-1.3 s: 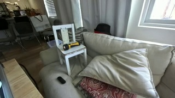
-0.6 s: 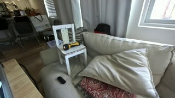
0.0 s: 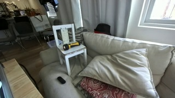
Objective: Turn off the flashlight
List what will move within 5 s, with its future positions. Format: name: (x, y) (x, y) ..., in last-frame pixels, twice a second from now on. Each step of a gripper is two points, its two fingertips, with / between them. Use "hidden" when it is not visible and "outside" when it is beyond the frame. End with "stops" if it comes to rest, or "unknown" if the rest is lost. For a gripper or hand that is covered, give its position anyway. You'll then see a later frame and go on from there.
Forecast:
gripper: (57, 12)/(48, 11) (65, 26)/(57, 25) (68, 29)/(60, 28) (67, 30)/(60, 29) (69, 37)/(65, 36) (68, 41)/(68, 41) (69, 42)/(69, 42) (69, 43)/(69, 43) stops

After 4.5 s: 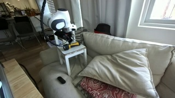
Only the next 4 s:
gripper: (70, 44)/(70, 44) (70, 44)/(70, 44) (71, 44)/(70, 44) (72, 42)/(72, 42) (72, 38)/(68, 36) (68, 34)/(61, 30) (62, 28)/(54, 24) (59, 24)/(50, 20) (59, 24)/(49, 20)

